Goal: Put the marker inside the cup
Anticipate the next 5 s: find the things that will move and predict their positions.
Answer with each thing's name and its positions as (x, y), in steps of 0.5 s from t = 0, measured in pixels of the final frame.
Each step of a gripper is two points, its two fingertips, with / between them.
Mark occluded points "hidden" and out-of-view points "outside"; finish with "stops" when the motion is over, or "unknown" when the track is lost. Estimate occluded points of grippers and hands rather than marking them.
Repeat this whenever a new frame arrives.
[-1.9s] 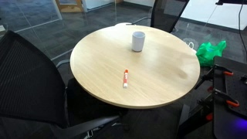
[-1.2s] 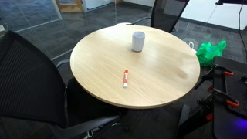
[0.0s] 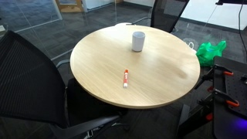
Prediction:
gripper: outside (192, 7)/(182, 8) (179, 21)/(168, 25) (171, 30)/(160, 35) (169, 29)/(158, 34) (156, 36)/(141, 40) (148, 53)/(131, 56) (136, 63)/(120, 63) (133, 71)/(118, 70) (133, 70)/(118, 70) (137, 71)/(121, 69)

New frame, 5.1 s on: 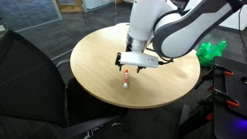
orange and white marker: (126, 78) (126, 78) (126, 78) (124, 78) (123, 76) (124, 68) (128, 59) (137, 46) (146, 34) (151, 20) (151, 20)
gripper: (137, 71)/(121, 69) (136, 73)/(120, 72) (133, 74)/(119, 72) (129, 75)/(120, 74) (124, 75)/(121, 74) (125, 67)/(122, 67) (130, 56)/(126, 55) (139, 43)/(136, 42) (150, 29)/(146, 29) (155, 13)/(152, 13) (155, 14)/(152, 14)

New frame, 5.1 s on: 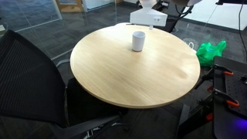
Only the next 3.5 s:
orange and white marker: (151, 20) hidden hidden hidden hidden (141, 36) (140, 39) (139, 41)
gripper: (156, 13)/(152, 13) (155, 8)/(152, 8) (150, 9)/(147, 8) (148, 15)/(145, 15) (146, 21)/(143, 21) (146, 25)/(140, 25) (148, 23)/(135, 22) (149, 12)/(134, 10)

